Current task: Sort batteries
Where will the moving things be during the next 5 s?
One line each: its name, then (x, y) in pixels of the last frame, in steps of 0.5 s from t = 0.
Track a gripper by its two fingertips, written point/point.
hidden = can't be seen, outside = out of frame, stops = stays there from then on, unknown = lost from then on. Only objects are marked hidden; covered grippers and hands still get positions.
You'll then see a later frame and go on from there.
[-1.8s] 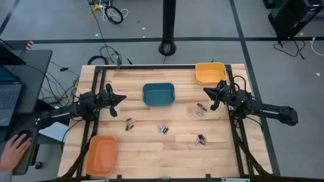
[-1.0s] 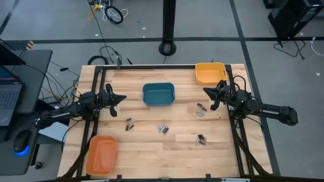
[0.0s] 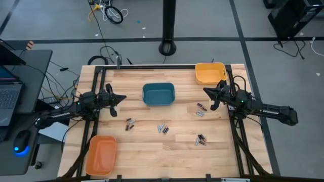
robot's left gripper: (127, 97)/(127, 97) (127, 97)/(127, 97) (127, 97)/(127, 97) (127, 97)/(127, 97) (127, 97)/(127, 97) (126, 96)/(126, 96) (125, 94)/(125, 94) (126, 95)/(127, 96) (130, 98)/(130, 99) (128, 110)/(128, 110) (126, 121)/(126, 121)

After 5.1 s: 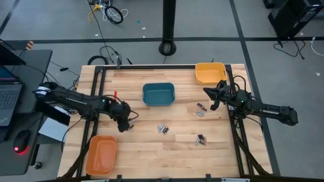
robot's left gripper: (126, 121)/(126, 122) (124, 118)/(126, 122) (125, 115)/(127, 120) (125, 117)/(126, 121) (125, 116)/(127, 120) (128, 115)/(129, 119) (123, 116)/(124, 120) (125, 115)/(126, 120) (128, 116)/(128, 119) stops

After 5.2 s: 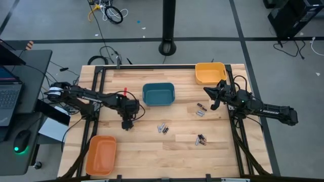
robot's left gripper: (131, 118)/(131, 118) (130, 118)/(130, 119) (123, 132)/(123, 133) (110, 154)/(110, 155) (104, 156)/(105, 157) (106, 150)/(106, 151) (106, 148)/(106, 149) (106, 150)/(107, 153) (106, 145)/(107, 149) (127, 135)/(127, 136) (152, 128)/(152, 129)

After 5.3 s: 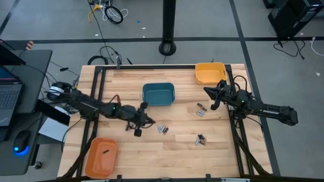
robot's left gripper: (155, 121)/(155, 121) (154, 110)/(154, 110) (154, 108)/(154, 108) (154, 107)/(154, 107) (154, 108)/(154, 108) (154, 109)/(154, 109) (154, 109)/(154, 109) (154, 109)/(154, 109) (154, 109)/(154, 109) (148, 108)/(148, 108) (148, 108)/(148, 108)
robot's right gripper: (204, 88)/(204, 87) (204, 87)/(205, 86) (201, 91)/(201, 91) (199, 99)/(200, 97) (200, 105)/(202, 102) (198, 106)/(200, 101) (198, 105)/(199, 103) (199, 101)/(200, 100) (187, 94)/(188, 92) (165, 88)/(166, 86) (160, 97)/(161, 95)

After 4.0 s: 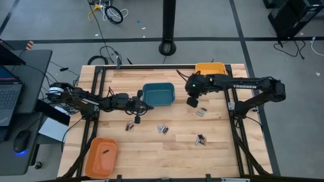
robot's right gripper: (187, 94)/(188, 92) (165, 88)/(166, 86) (160, 97)/(161, 95) (159, 100)/(159, 98) (159, 100)/(159, 96) (163, 96)/(163, 93) (184, 108)/(184, 107) (172, 121)/(172, 117) (164, 126)/(163, 123) (164, 127)/(162, 125) (166, 122)/(165, 120)

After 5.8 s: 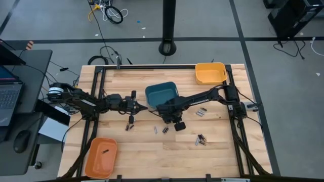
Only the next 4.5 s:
robot's right gripper: (176, 120)/(175, 119) (176, 120)/(175, 118) (181, 114)/(180, 113) (190, 87)/(190, 86) (205, 66)/(206, 65) (204, 73)/(205, 73) (203, 75)/(204, 74) (202, 75)/(203, 74) (205, 74)/(206, 74) (204, 73)/(207, 73)

